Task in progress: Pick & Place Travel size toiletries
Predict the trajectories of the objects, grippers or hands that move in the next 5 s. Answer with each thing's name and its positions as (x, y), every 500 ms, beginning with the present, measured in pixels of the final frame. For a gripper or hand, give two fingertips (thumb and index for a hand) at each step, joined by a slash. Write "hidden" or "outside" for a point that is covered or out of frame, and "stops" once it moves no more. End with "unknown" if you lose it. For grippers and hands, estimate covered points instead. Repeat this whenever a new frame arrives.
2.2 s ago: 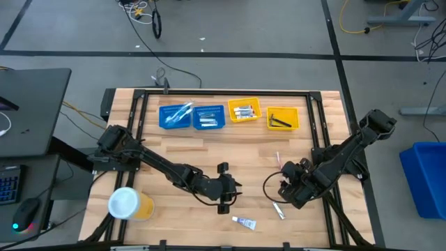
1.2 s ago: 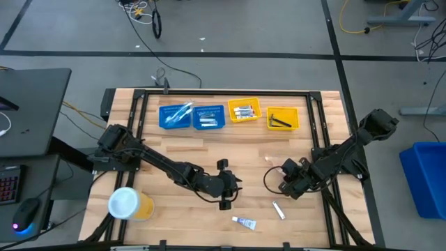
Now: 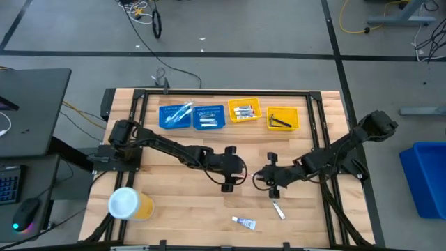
pink wrapped toothbrush: (251, 176) (246, 173) (245, 171) (222, 157) (199, 142) (179, 127) (171, 120) (176, 117) stops
robot's left gripper: (243, 168)/(243, 179) (243, 171)/(243, 176) (242, 168)/(242, 170) (231, 165)/(232, 167) (201, 136)/(202, 138) (181, 120)/(183, 122) (170, 120)/(172, 121) (177, 113)/(179, 115) (177, 116)/(179, 118) (173, 115)/(176, 119) (169, 114)/(174, 120)
robot's right gripper: (256, 179)/(256, 175) (255, 175)/(255, 171) (254, 174)/(254, 168) (255, 174)/(257, 162) stops

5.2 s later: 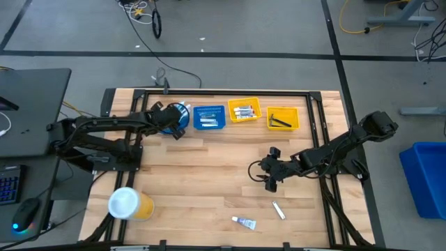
small toothpaste tube: (245, 222) (245, 222) (245, 222) (245, 222) (245, 222) (244, 222) (244, 207) (245, 189) (247, 151) (246, 117) (245, 107)
robot's left gripper: (174, 115)/(178, 119) (203, 138)/(205, 142) (222, 172)/(222, 178) (227, 185)/(226, 191) (225, 184)/(225, 190) (225, 184)/(225, 191) (225, 184)/(225, 191) (221, 170)/(221, 177) (217, 162)/(218, 169) (214, 154)/(216, 160) (214, 155)/(216, 161)
robot's right gripper: (257, 176)/(258, 165) (254, 183)/(255, 171) (257, 201)/(257, 190) (254, 214)/(253, 203) (249, 226)/(247, 214) (245, 227)/(243, 215) (242, 218)/(242, 212) (245, 201)/(244, 196) (248, 152)/(249, 148) (245, 117)/(246, 113) (245, 110)/(246, 107)

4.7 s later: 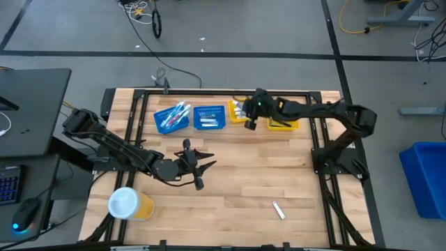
silver nail clipper: (279, 211) (279, 211) (279, 211) (279, 211) (279, 211) (279, 211) (278, 210) (268, 197) (244, 171) (230, 159) (227, 154)
robot's left gripper: (214, 154)/(216, 161) (214, 155)/(216, 161) (214, 155)/(216, 161) (214, 155)/(216, 161) (214, 155)/(216, 161) (214, 154)/(217, 160) (214, 154)/(217, 160) (216, 157)/(218, 163) (218, 152)/(220, 156) (222, 152)/(225, 157) (224, 148)/(227, 154)
robot's right gripper: (243, 110)/(245, 106) (245, 110)/(247, 107) (247, 118)/(250, 110) (270, 164)/(273, 156) (281, 209)/(285, 203) (280, 218)/(285, 211) (279, 215)/(282, 209) (272, 207)/(273, 204) (243, 169)/(244, 166) (233, 159)/(234, 156) (229, 156)/(230, 153)

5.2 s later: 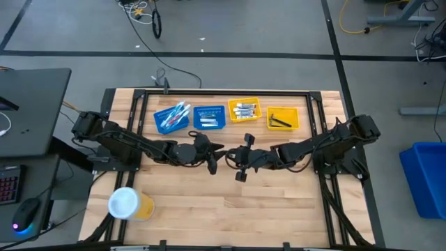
silver nail clipper: (226, 152) hidden hidden hidden hidden hidden (207, 122) stops
human hand: outside outside outside outside outside outside (1, 214)/(14, 212) (6, 212)/(18, 212) (13, 210)/(24, 211) (19, 207)/(31, 211) (19, 207)/(31, 210)
robot's left gripper: (224, 146)/(227, 151) (225, 147)/(226, 148) (220, 129)/(221, 130) (208, 109)/(209, 110) (207, 111)/(208, 112) (208, 110)/(212, 114) (210, 117)/(214, 121) (210, 159)/(212, 166) (206, 158)/(208, 165) (188, 145)/(189, 152) (178, 142)/(178, 149)
robot's right gripper: (227, 157)/(228, 153) (226, 151)/(227, 148) (229, 140)/(233, 131) (234, 150)/(239, 138) (233, 149)/(237, 139) (233, 153)/(238, 142) (251, 165)/(251, 164) (271, 173)/(271, 173) (268, 174)/(268, 174) (276, 170)/(276, 169) (290, 163)/(290, 163)

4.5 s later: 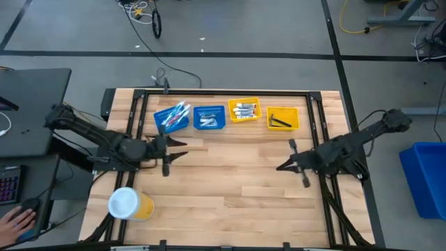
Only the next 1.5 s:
robot's left gripper: (188, 145)/(189, 152) (178, 142)/(178, 149) stops
robot's right gripper: (276, 170)/(276, 169) (290, 163)/(290, 163) (289, 163)/(289, 163) (287, 158)/(287, 158)

